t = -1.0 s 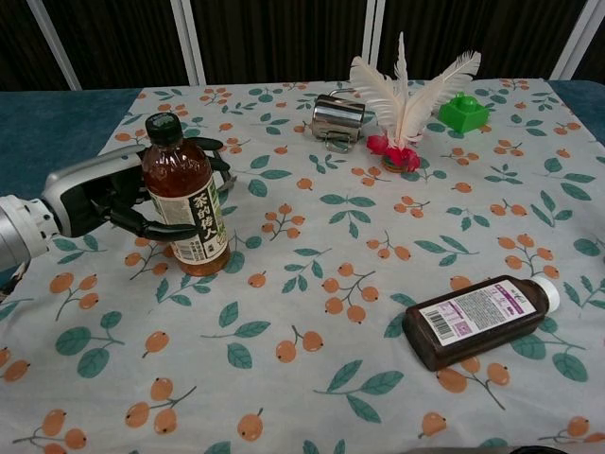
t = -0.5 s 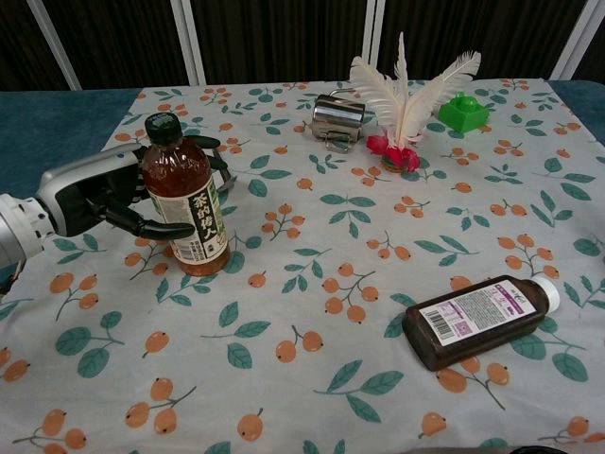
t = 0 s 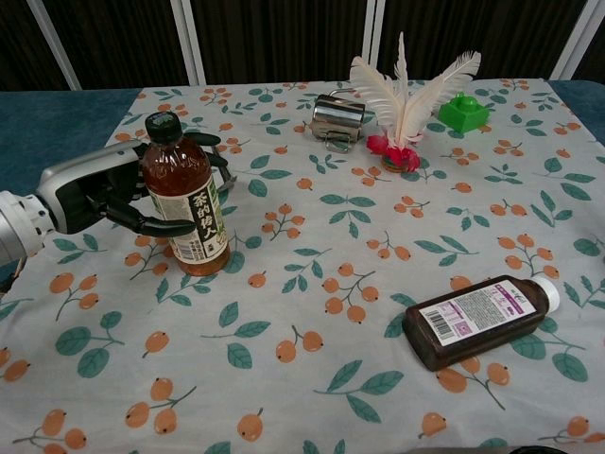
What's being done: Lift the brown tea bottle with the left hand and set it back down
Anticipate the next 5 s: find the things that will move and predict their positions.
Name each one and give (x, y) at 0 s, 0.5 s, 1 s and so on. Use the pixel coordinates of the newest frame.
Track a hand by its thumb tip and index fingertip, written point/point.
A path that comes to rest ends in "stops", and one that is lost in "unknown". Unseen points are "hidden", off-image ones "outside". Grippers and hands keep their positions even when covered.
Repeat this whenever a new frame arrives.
brown tea bottle: (185, 197) (187, 195) (188, 195) (183, 167) (189, 105) (198, 59) (191, 25) (198, 5) (206, 25) (207, 72) (206, 77)
left robot hand: (196, 226)/(220, 140) (200, 221)/(227, 153) (203, 218)/(224, 164) (200, 190)/(223, 145) (208, 132)/(230, 83) (213, 93)/(233, 34) (208, 53)/(218, 5) outside outside (219, 91)/(242, 43) (209, 131)/(237, 68)

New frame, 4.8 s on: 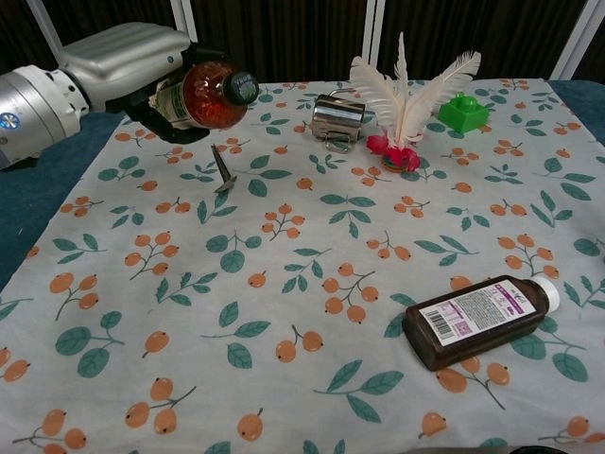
brown tea bottle: (203, 96) (211, 48) (215, 11) (202, 60) (195, 114) (206, 121) (191, 128) (190, 161) (195, 186) (190, 190) (188, 190)
left robot hand: (209, 131)/(237, 68) outside outside outside (203, 147)/(233, 84) (221, 149)/(236, 90) (209, 145)/(232, 111) (207, 179)/(228, 143) (210, 209)/(233, 160) (186, 215)/(212, 127) (133, 189)/(158, 92)

